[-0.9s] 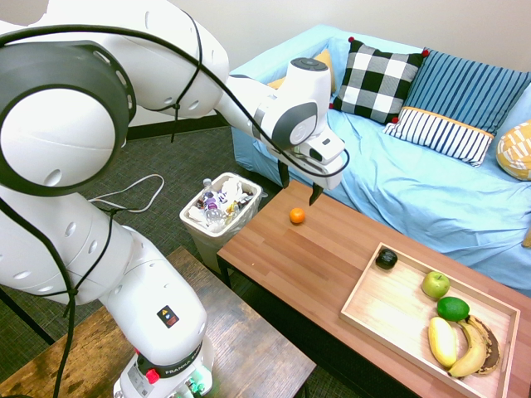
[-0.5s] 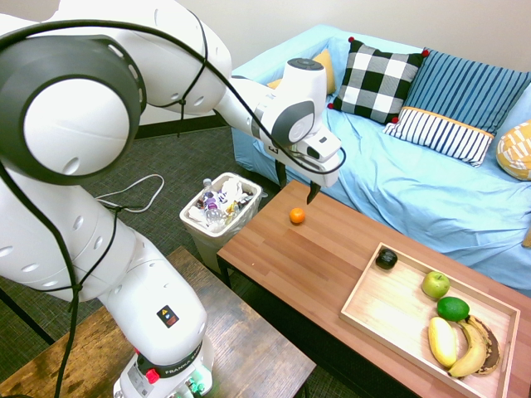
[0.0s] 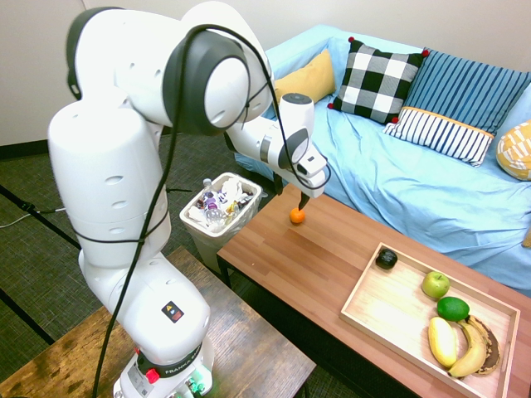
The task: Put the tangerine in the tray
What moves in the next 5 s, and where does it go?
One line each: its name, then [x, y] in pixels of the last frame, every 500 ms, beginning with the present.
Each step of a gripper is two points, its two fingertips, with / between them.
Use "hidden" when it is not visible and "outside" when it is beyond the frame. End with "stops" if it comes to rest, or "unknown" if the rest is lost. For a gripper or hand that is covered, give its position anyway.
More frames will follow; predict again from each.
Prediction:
orange tangerine: [297, 216] [297, 216] [297, 216] [297, 216] [297, 216] [329, 200] [361, 238] [392, 287] [390, 298] [389, 304] [390, 304]
gripper: [301, 206]/[283, 192] [304, 215]/[288, 203] [305, 219]/[290, 207] [306, 222]/[291, 210] [303, 219]/[294, 212] [334, 202]/[325, 195] [396, 249]/[386, 238] [396, 295]/[387, 282] [395, 306]/[387, 294] [394, 310]/[386, 297] [400, 312]/[388, 292]

